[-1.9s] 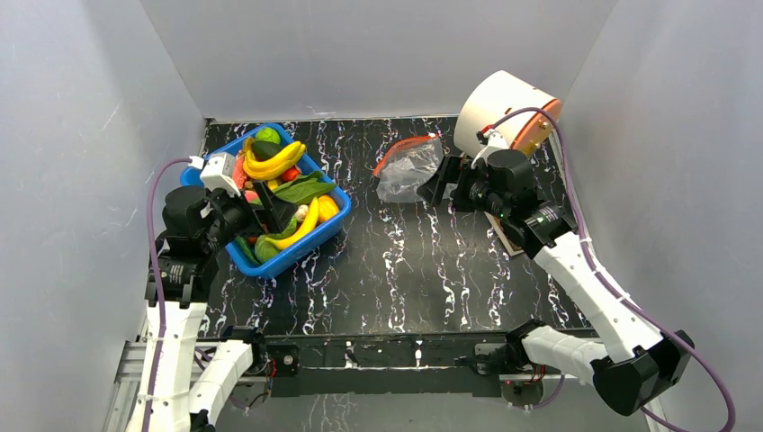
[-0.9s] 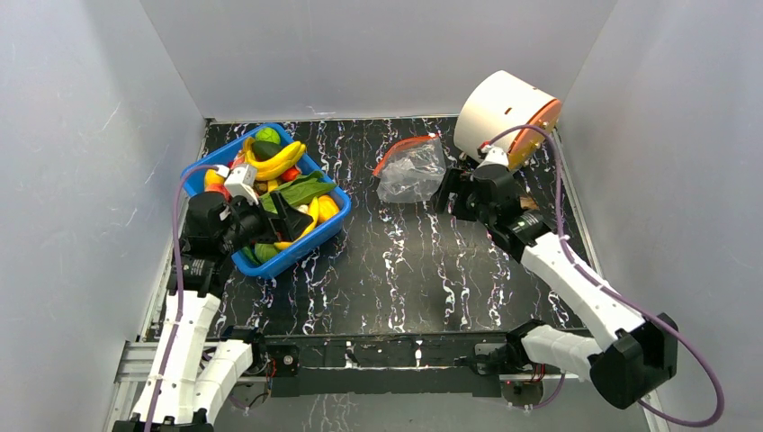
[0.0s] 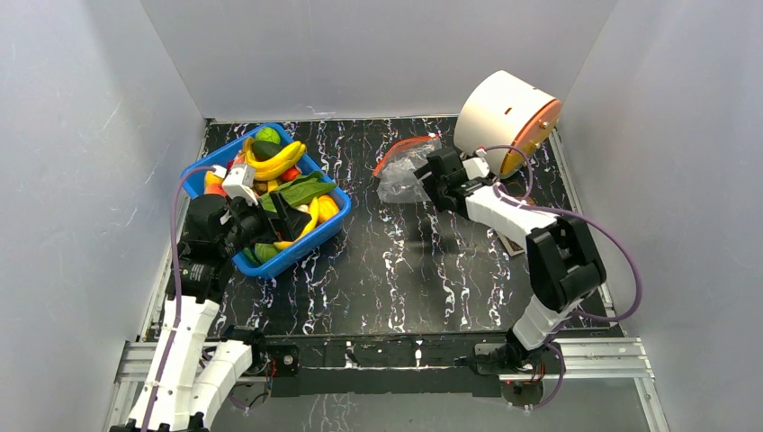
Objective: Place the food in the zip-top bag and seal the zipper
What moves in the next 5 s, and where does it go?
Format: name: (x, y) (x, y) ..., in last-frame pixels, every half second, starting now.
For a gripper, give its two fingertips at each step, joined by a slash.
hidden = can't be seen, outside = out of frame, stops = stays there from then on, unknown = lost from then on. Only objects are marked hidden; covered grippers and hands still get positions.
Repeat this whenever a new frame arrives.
clear zip-top bag with orange zipper: (409, 169) (409, 171) (412, 182) (407, 195) (391, 229) (384, 241) (382, 240) (380, 239) (384, 240) (390, 235) (376, 202)
robot's left gripper: (282, 214)/(310, 215) (271, 222)/(302, 218) (281, 220)/(310, 219) (310, 209)/(330, 216) (326, 216)/(336, 240) (330, 222)/(337, 245) (340, 235)/(343, 255) (349, 256)/(349, 256) (344, 258)/(344, 258) (344, 213)/(344, 213) (335, 188)/(335, 188)
robot's right gripper: (420, 174)/(432, 192) (415, 182)/(422, 192) (425, 186)/(425, 186) (423, 196)/(423, 196) (412, 236)/(412, 236) (410, 243)/(410, 243) (404, 241)/(404, 241) (399, 234)/(399, 234) (417, 210)/(418, 210) (437, 191)/(455, 200) (458, 185)/(480, 192)

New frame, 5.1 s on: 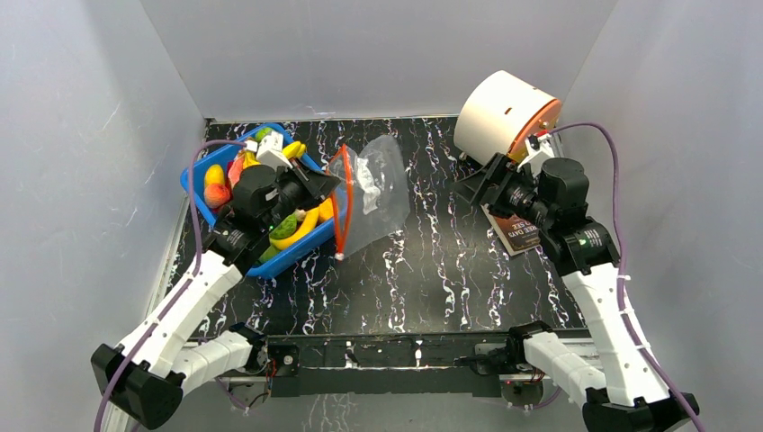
clear zip-top bag with orange zipper: (371, 195) (371, 207) (371, 211) (372, 209) (373, 209) (373, 211) (375, 214) (380, 216) (401, 215) (417, 211) (412, 226)
robot's left gripper: (340, 179)/(340, 179) (349, 184)/(349, 184) (349, 191)/(349, 191) (339, 199)/(339, 199) (353, 205)/(368, 199) (346, 207)/(347, 207) (340, 212)/(351, 210) (352, 211)/(369, 211) (321, 205)/(344, 207) (279, 205)/(313, 205) (297, 178)/(321, 197)
robot's right gripper: (452, 186)/(470, 194) (380, 209)/(398, 209) (360, 209)/(378, 208) (392, 199)/(392, 199) (382, 196)/(382, 196) (401, 197)/(401, 197) (410, 202)/(410, 202) (413, 206)/(413, 206) (440, 197)/(440, 197) (435, 214)/(435, 214) (434, 215)/(434, 215)

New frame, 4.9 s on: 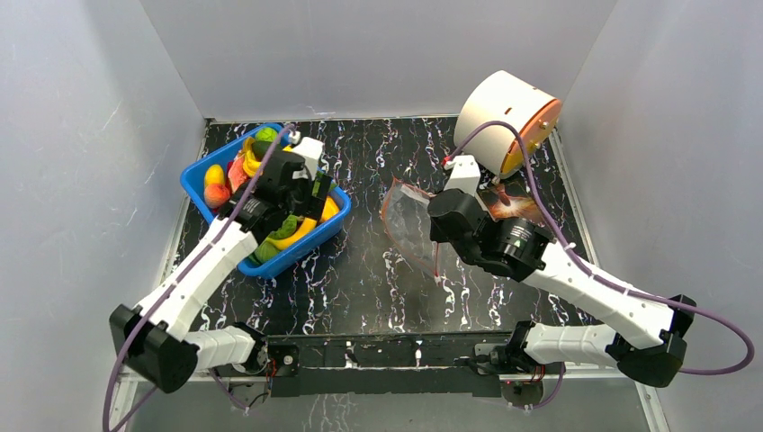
clear zip-top bag with orange zipper: (411, 226) (413, 228) (415, 228) (419, 227) (416, 233) (405, 237) (400, 235) (394, 235) (388, 234) (384, 236) (380, 241)
green leafy vegetable: (285, 197) (285, 197) (285, 197) (285, 197) (286, 196) (290, 179) (306, 165) (317, 169) (329, 174) (334, 176) (339, 186)
robot's left gripper: (289, 191)/(318, 202) (301, 169)/(319, 193) (298, 171)/(311, 193) (306, 183)/(312, 193) (308, 173)/(308, 174) (302, 148)/(302, 149) (305, 152)/(306, 153) (303, 149)/(304, 150) (318, 160)/(319, 160) (319, 164)/(319, 165) (321, 169)/(321, 170)
robot's right gripper: (433, 216)/(433, 216) (432, 218)/(432, 218) (436, 217)/(436, 217) (441, 216)/(441, 216) (434, 223)/(434, 223) (424, 229)/(424, 229) (417, 226)/(417, 226) (409, 227)/(409, 227) (397, 228)/(397, 228) (386, 229)/(386, 229) (384, 229)/(384, 229)

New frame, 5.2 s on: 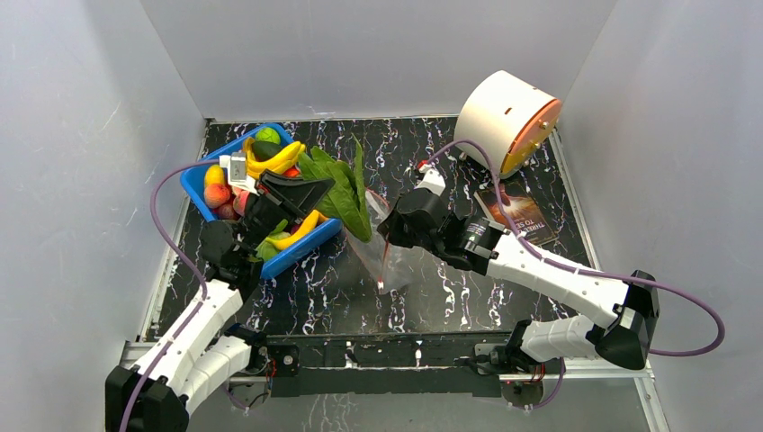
clear zip-top bag with orange zipper: (379, 242) (371, 233) (367, 227) (362, 227) (359, 228) (360, 229) (361, 229) (369, 227) (377, 226) (387, 229) (399, 231)
green leafy vegetable: (341, 191) (344, 200) (346, 211) (348, 224) (349, 235) (354, 231) (359, 229) (371, 236) (383, 243) (391, 245) (400, 245)
robot's left gripper: (332, 178)/(332, 179) (335, 187)/(335, 188) (341, 195)/(341, 195) (337, 196)/(345, 201) (321, 201)/(333, 208) (334, 222)/(334, 222) (339, 210)/(339, 210) (343, 214)/(343, 214) (348, 213)/(348, 213) (375, 219)/(375, 219) (379, 220)/(379, 220)
robot's right gripper: (380, 228)/(380, 228) (370, 217)/(370, 217) (367, 212)/(367, 212) (367, 209)/(367, 209) (373, 206)/(373, 206) (372, 206)/(372, 206) (385, 210)/(385, 210) (391, 207)/(391, 207) (405, 212)/(405, 212) (412, 214)/(412, 214) (420, 199)/(420, 199)

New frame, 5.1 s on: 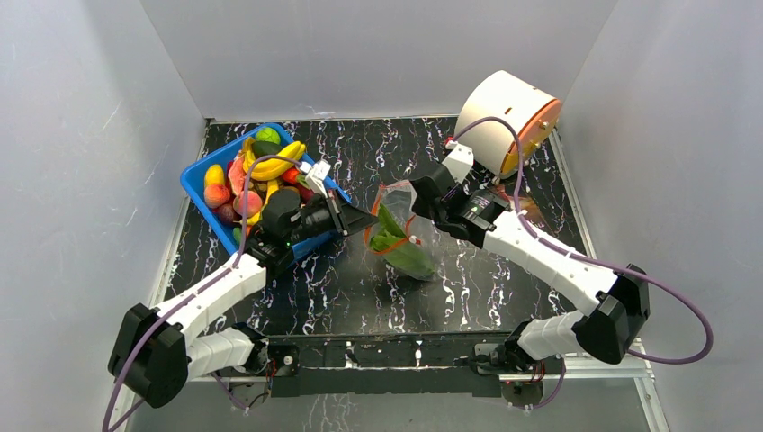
robot's left gripper: (379, 220)/(379, 220) (373, 213)/(373, 213) (376, 212)/(376, 212) (376, 212)/(376, 212) (376, 211)/(376, 211) (376, 213)/(376, 213) (376, 213)/(376, 213) (376, 214)/(376, 214) (376, 214)/(376, 214) (375, 205)/(377, 205) (357, 200)/(373, 204)
robot's right gripper: (420, 199)/(420, 199) (415, 201)/(419, 201) (398, 201)/(413, 193) (377, 228)/(389, 217) (391, 214)/(391, 214) (392, 199)/(392, 199) (383, 197)/(397, 193) (401, 197)/(419, 193) (411, 204)/(411, 204) (427, 204)/(427, 204) (419, 205)/(419, 205)

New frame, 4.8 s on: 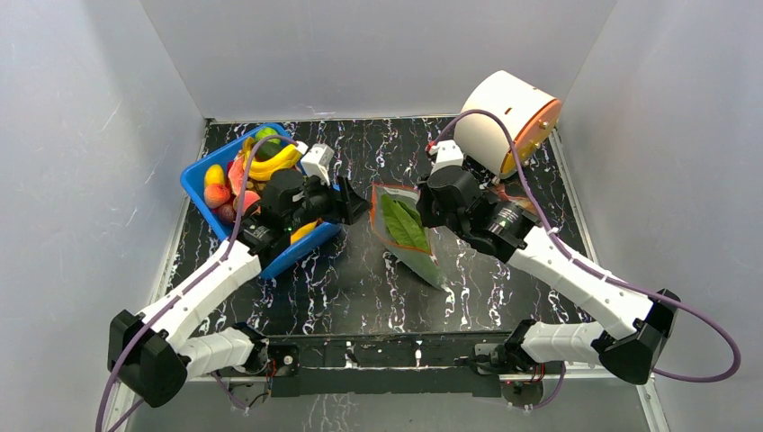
single yellow banana: (298, 229) (298, 229) (298, 229) (298, 229) (298, 229) (299, 228) (306, 221) (327, 214) (355, 205) (377, 201) (389, 202)
robot's left gripper: (355, 199)/(372, 204) (315, 195)/(331, 199) (314, 205)/(331, 209) (312, 203)/(328, 207) (317, 206)/(323, 208) (316, 202)/(323, 203) (320, 186)/(327, 187) (346, 177)/(351, 179) (365, 178)/(367, 180) (388, 176)/(389, 179) (398, 177)/(399, 181)
robot's right gripper: (419, 205)/(419, 205) (414, 206)/(414, 206) (414, 207)/(414, 207) (415, 208)/(415, 208) (415, 208)/(415, 208) (414, 210)/(414, 210) (412, 211)/(412, 211) (409, 212)/(409, 212) (406, 213)/(406, 213) stops

